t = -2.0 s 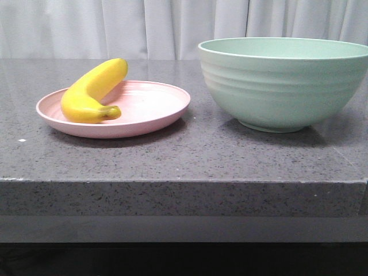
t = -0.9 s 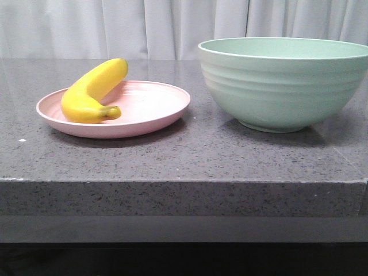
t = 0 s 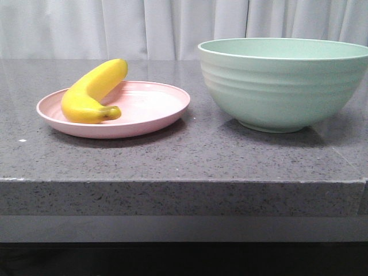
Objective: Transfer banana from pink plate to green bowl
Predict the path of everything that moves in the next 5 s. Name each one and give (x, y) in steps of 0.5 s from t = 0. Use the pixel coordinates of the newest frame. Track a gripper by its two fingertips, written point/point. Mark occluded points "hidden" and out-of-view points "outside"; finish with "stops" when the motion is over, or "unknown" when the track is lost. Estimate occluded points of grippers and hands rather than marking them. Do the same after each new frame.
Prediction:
yellow banana: (93, 91) (93, 91) (93, 91) (95, 90) (100, 89) (105, 84) (112, 68) hidden (189, 3) (188, 3) (199, 11)
robot's left gripper: outside outside outside (50, 81)/(89, 76) (69, 100)/(106, 96) (69, 112)/(106, 109) (79, 107)/(99, 105) outside outside outside outside

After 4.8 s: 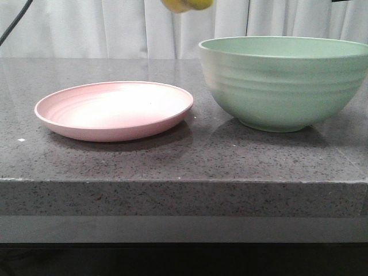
yellow banana: (187, 3) (215, 23) (242, 44) (264, 60) (262, 61) stops
robot's right gripper: outside outside outside (264, 9)/(282, 14) (261, 8)/(285, 15) outside outside outside outside outside outside

